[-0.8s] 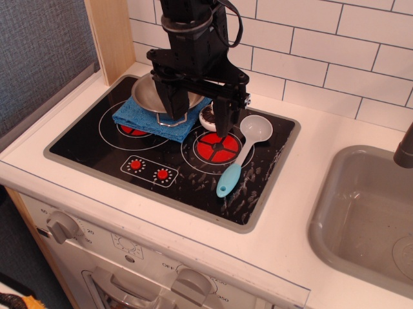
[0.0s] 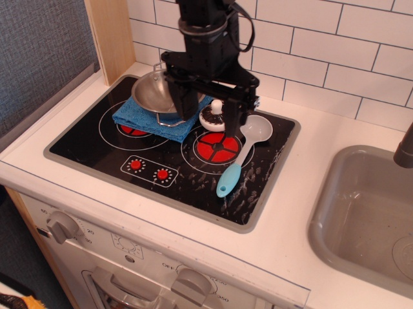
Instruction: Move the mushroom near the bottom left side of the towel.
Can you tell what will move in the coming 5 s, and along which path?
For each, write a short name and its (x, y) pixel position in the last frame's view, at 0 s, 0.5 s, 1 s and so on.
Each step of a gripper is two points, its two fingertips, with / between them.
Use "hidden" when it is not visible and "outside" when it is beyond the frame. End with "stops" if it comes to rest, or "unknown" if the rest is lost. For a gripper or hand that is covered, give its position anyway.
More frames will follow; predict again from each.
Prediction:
white and brown toy mushroom: (217, 117) (217, 117) (218, 117) (221, 118) (217, 98) (181, 54) (117, 61) (104, 88) (91, 114) stops
black robot gripper: (187, 119)/(230, 135) (202, 109)/(243, 122) (211, 106)/(248, 117) (213, 113)/(240, 121) (210, 93)/(226, 97) (174, 51)/(190, 53) (108, 59)/(125, 59) (95, 85)/(112, 85) (82, 110)/(99, 111) (72, 96)/(107, 99) (74, 75)/(108, 79)

